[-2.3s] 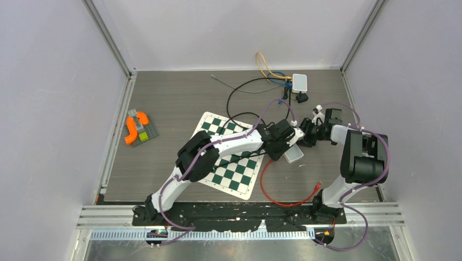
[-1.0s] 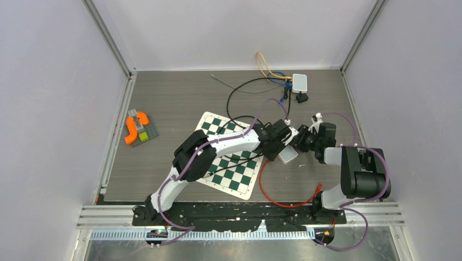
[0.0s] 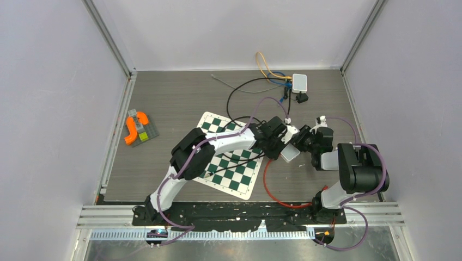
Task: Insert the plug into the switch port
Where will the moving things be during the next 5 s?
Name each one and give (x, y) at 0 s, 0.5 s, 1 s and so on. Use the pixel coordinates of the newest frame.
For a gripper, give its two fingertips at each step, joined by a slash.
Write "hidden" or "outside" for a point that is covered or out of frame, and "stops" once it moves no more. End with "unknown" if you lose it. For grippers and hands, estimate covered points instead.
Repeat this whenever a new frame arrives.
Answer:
robot's left gripper: (277, 156)/(278, 157) (276, 155)/(277, 156) (278, 145)/(282, 151) (273, 146)/(277, 153) (273, 153)/(276, 158) (276, 155)/(277, 155) (278, 154)/(278, 155) (279, 151)/(281, 155) (277, 119)/(286, 131) (226, 65)/(239, 64) (212, 73)/(218, 67)
robot's right gripper: (284, 138)/(287, 141) (285, 136)/(289, 140) (294, 132)/(302, 138) (291, 139)/(298, 142) (290, 141)/(296, 144) (289, 144)/(293, 146) (288, 142)/(292, 144) (288, 140)/(295, 144) (308, 116)/(318, 123) (297, 118)/(306, 122) (296, 109)/(306, 112)

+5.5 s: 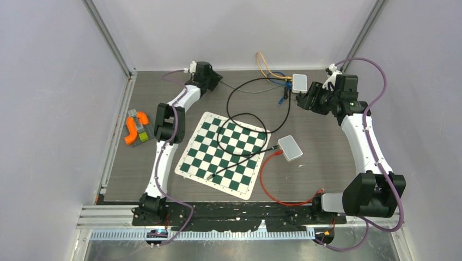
robot's left gripper: (217, 83)/(221, 77) (223, 74)/(226, 68) (229, 79)/(231, 73) (229, 86)/(232, 81) (218, 94)/(222, 90) (207, 96)/(212, 93) (198, 99)/(202, 94) (203, 99)/(206, 92) (206, 103)/(208, 97) (208, 103)/(209, 98) (208, 99)/(209, 96)
robot's right gripper: (299, 104)/(308, 107) (300, 103)/(309, 106) (300, 103)/(309, 105) (304, 97)/(314, 99) (308, 94)/(319, 95) (308, 95)/(319, 96) (308, 95)/(319, 97) (308, 95)/(319, 97) (308, 95)/(319, 97) (309, 93)/(320, 94) (312, 92)/(323, 92)

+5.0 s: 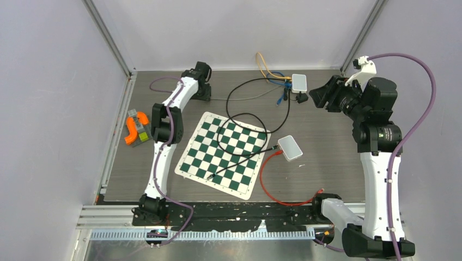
yellow ethernet cable: (268, 68) (268, 68) (268, 68) (268, 68) (268, 68) (268, 68) (268, 68) (268, 68) (281, 68) stops
long black cable: (250, 127) (250, 127) (250, 127) (250, 127) (250, 127) (250, 127) (250, 127) (250, 127) (258, 125) stops
grey ethernet cable: (248, 97) (248, 96) (248, 96) (248, 96) (248, 96) (248, 96) (248, 96) (248, 96) (259, 95) (263, 95) (263, 95)
blue ethernet cable: (280, 84) (280, 84) (280, 84) (280, 84) (280, 84) (280, 84) (280, 84) (280, 84) (297, 85) (300, 86) (300, 88)
white network switch: (300, 83) (300, 83) (300, 83) (300, 83) (300, 83) (300, 83) (300, 83) (300, 83) (320, 80) (322, 82) (322, 86)
black power adapter: (302, 98) (302, 98) (302, 98) (302, 98) (302, 98) (302, 98) (302, 98) (302, 98) (308, 104) stops
robot's left gripper: (208, 100)/(209, 96) (205, 101)/(205, 101) (202, 82)/(205, 78) (204, 81)/(222, 75) (212, 78)/(221, 70) (219, 86)/(228, 78) (218, 83)/(228, 74) (211, 88)/(224, 78) (198, 74)/(214, 66) (217, 82)/(229, 73) (226, 87)/(234, 76)
robot's right gripper: (311, 92)/(323, 93) (313, 90)/(325, 91) (308, 89)/(319, 90) (285, 82)/(301, 83) (289, 77)/(307, 74) (293, 87)/(309, 83) (290, 88)/(306, 85) (294, 89)/(307, 87) (317, 82)/(332, 81) (312, 87)/(327, 86) (315, 92)/(330, 92)

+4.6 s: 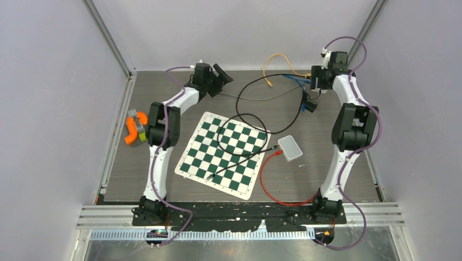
yellow ethernet cable: (284, 68) (284, 68) (284, 68) (284, 68) (284, 68) (284, 68) (284, 68) (284, 68) (280, 45) (270, 56) (257, 102)
white network switch: (320, 83) (323, 88) (320, 91) (318, 95) (318, 94) hidden hidden hidden (318, 94) hidden hidden
robot's left gripper: (222, 89)/(232, 79) (226, 87)/(233, 76) (226, 92)/(232, 83) (223, 91)/(230, 83) (213, 88)/(223, 81) (206, 107)/(218, 102) (206, 111)/(218, 106) (203, 110)/(217, 106) (180, 106)/(196, 97) (198, 102)/(211, 102) (224, 111)/(234, 121)
robot's right gripper: (313, 87)/(327, 87) (315, 92)/(330, 93) (315, 90)/(332, 92) (314, 83)/(330, 85) (283, 61)/(295, 64) (274, 63)/(287, 63) (278, 65)/(290, 56) (289, 67)/(290, 66) (296, 40)/(296, 39) (282, 49)/(282, 49) (268, 108)/(269, 108)

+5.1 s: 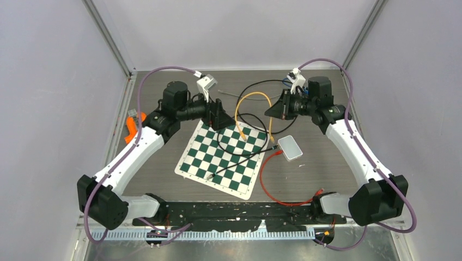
yellow ethernet cable: (254, 112) (250, 115) (250, 118) (250, 120) (242, 114) (233, 114) (232, 124) (231, 128) stops
robot's left gripper: (225, 112)/(235, 121) (223, 117)/(225, 135) (240, 133)/(235, 148) (240, 136)/(235, 146) (240, 133)/(239, 134) (242, 108)/(242, 109) (240, 121)/(240, 121) (239, 124)/(239, 125) stops
robot's right gripper: (267, 113)/(267, 113) (264, 116)/(265, 115) (263, 119)/(264, 119) (264, 120)/(264, 120) (262, 104)/(270, 98) (260, 122)/(264, 104) (254, 122)/(256, 106) (247, 118)/(247, 108) (247, 123)/(245, 114) (246, 119)/(245, 113) (246, 124)/(245, 116)

